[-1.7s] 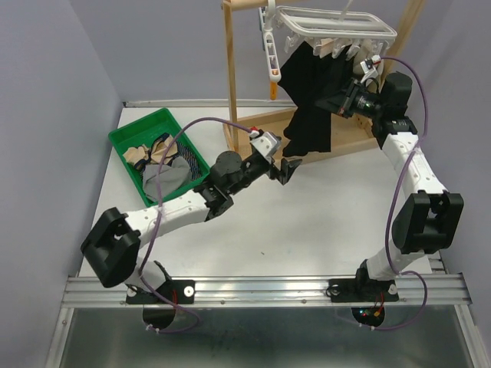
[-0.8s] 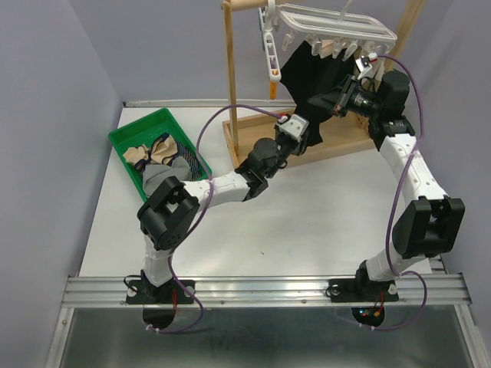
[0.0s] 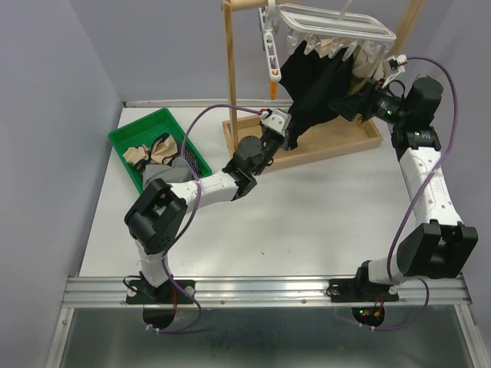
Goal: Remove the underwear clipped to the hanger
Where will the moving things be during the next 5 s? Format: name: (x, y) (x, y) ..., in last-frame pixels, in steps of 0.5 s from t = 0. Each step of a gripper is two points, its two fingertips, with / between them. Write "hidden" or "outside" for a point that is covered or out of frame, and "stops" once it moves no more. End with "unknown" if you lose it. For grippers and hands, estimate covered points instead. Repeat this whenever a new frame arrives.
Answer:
black underwear: (319, 98) (320, 99) (321, 99) (321, 100) (321, 101) (318, 106) (303, 126) (280, 152) (249, 163) (209, 155) (173, 144)
robot's left gripper: (294, 118)/(294, 118) (296, 119)/(296, 119) (297, 120)/(297, 120) (298, 120)/(298, 120) (298, 122)/(298, 122) (299, 122)/(299, 122) (298, 123)/(298, 123) (283, 136)/(283, 136) (256, 153)/(256, 153) (208, 138)/(208, 138) (169, 128)/(169, 128)
robot's right gripper: (327, 104)/(338, 101) (351, 107)/(363, 95) (350, 78)/(362, 61) (351, 57)/(358, 53) (347, 47)/(353, 44) (346, 44)/(351, 42) (346, 45)/(351, 43) (343, 68)/(351, 64) (344, 115)/(352, 107) (337, 150)/(349, 147) (341, 152)/(356, 149)

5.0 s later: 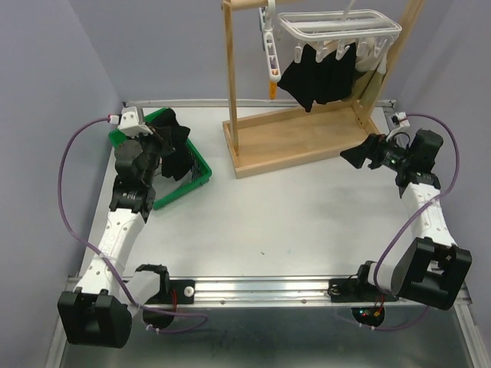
black underwear: (173, 144) (169, 147) (165, 151) stops
robot's left gripper: (167, 126)/(167, 126) (158, 118)/(158, 118) (153, 134)/(154, 134) (141, 136)/(160, 121) (126, 118)/(149, 104) (145, 132)/(170, 127) (156, 143)/(182, 145) stops
robot's right gripper: (341, 152)/(356, 150) (340, 155)/(355, 153) (340, 156)/(355, 154) (340, 157)/(356, 154) (340, 159)/(357, 155) (345, 160)/(364, 154) (354, 160)/(377, 156) (364, 154)/(389, 151) (373, 138)/(397, 134) (379, 124)/(404, 117) (380, 120)/(404, 113)

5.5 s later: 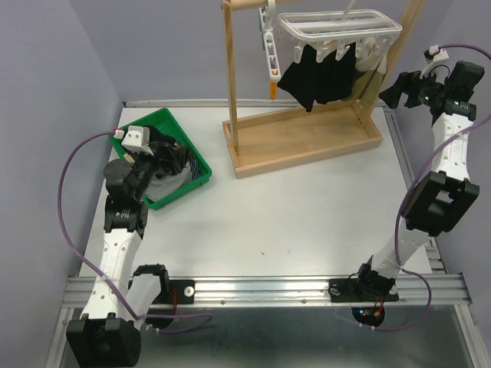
olive underwear with cream waistband: (369, 72) (368, 71) (367, 71) (367, 71) (366, 81) (357, 92) (348, 103) (341, 110) stops
black underwear with beige waistband: (318, 74) (318, 74) (318, 74) (318, 74) (320, 74) (323, 73) (330, 72) (336, 73) stops
robot's left gripper: (159, 142)/(184, 146) (159, 142)/(185, 146) (161, 142)/(186, 147) (168, 140)/(192, 149) (179, 142)/(201, 154) (210, 145)/(228, 161) (266, 145)/(283, 165) (302, 127)/(321, 148) (321, 110)/(339, 129) (331, 116)/(331, 116) (320, 113)/(320, 113)
robot's right gripper: (378, 94)/(399, 88) (361, 84)/(381, 80) (370, 77)/(383, 76) (373, 78)/(373, 78) (366, 82)/(366, 82) (352, 82)/(352, 82) (348, 88)/(348, 88) (338, 95)/(338, 95) (333, 97)/(333, 97) (331, 104)/(332, 103) (343, 129)/(362, 119)

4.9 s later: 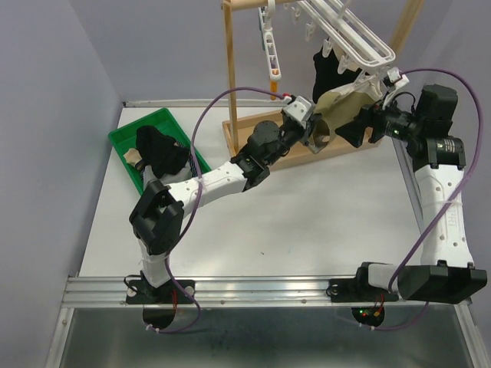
olive underwear with cream waistband: (342, 113) (343, 115) (345, 115) (348, 116) (349, 119) (347, 122) (346, 123) (345, 123) (346, 122) (346, 121) (343, 126)
robot's left gripper: (321, 114)/(321, 114) (322, 115)/(322, 115) (329, 117)/(329, 117) (330, 127)/(330, 127) (333, 130)/(333, 130) (335, 132)/(335, 132) (335, 133)/(335, 133) (335, 134)/(335, 134) (335, 133)/(335, 133) (335, 133)/(335, 133) (330, 141)/(330, 141)
robot's right gripper: (336, 129)/(353, 118) (378, 104)/(395, 103) (372, 89)/(388, 88) (373, 84)/(392, 85) (370, 86)/(390, 84) (352, 83)/(376, 85) (342, 78)/(366, 83) (350, 76)/(371, 81) (360, 68)/(373, 72) (361, 69)/(368, 71) (347, 76)/(375, 80)

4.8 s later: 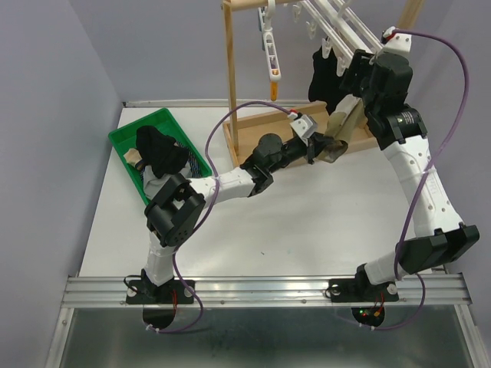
olive underwear with cream waistband: (344, 126) (340, 127) (334, 124) (329, 120) (326, 118) (336, 123) (350, 129) (357, 129) (357, 130) (357, 132) (356, 157)
black underwear with beige waistband: (332, 77) (334, 80) (334, 80) (334, 79) (334, 79) (335, 80) (339, 82) (343, 84) (335, 84) (342, 84) (341, 84)
robot's left gripper: (333, 138)/(333, 138) (324, 138)/(324, 138) (308, 129)/(308, 129) (299, 124)/(299, 124) (300, 128)/(300, 128) (320, 141)/(320, 141) (345, 154)/(345, 154) (364, 157)/(364, 157) (367, 158)/(367, 158) stops
robot's right gripper: (350, 70)/(373, 75) (355, 84)/(385, 85) (377, 100)/(406, 95) (365, 114)/(382, 94) (364, 108)/(380, 88) (377, 89)/(400, 84) (386, 86)/(410, 89) (370, 86)/(398, 88) (362, 78)/(389, 80) (372, 73)/(392, 74) (382, 71)/(390, 71)

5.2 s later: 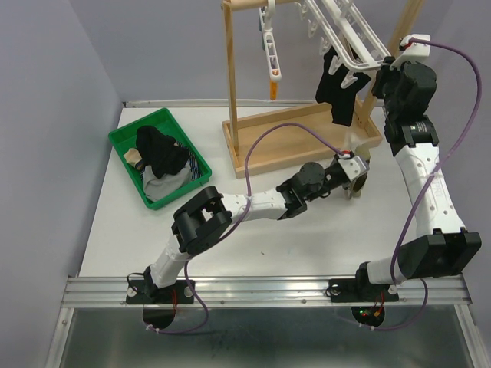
olive underwear with cream waistband: (356, 166) (347, 182) (321, 186) (248, 168) (175, 147) (164, 144) stops
robot's left gripper: (369, 160)/(369, 160) (359, 163)/(359, 163) (327, 156)/(327, 156) (248, 139)/(248, 139) (155, 109)/(155, 109) (134, 99)/(134, 99) (156, 131)/(156, 131) (150, 135)/(165, 131) (131, 102)/(154, 95) (137, 132)/(164, 128) (148, 142)/(176, 144)
robot's right gripper: (382, 71)/(389, 71) (371, 76)/(398, 77) (368, 96)/(402, 97) (340, 145)/(368, 135) (328, 171)/(351, 158) (327, 172)/(349, 158) (327, 171)/(350, 158) (328, 171)/(350, 157) (328, 170)/(351, 157) (336, 169)/(358, 157) (364, 121)/(393, 113)

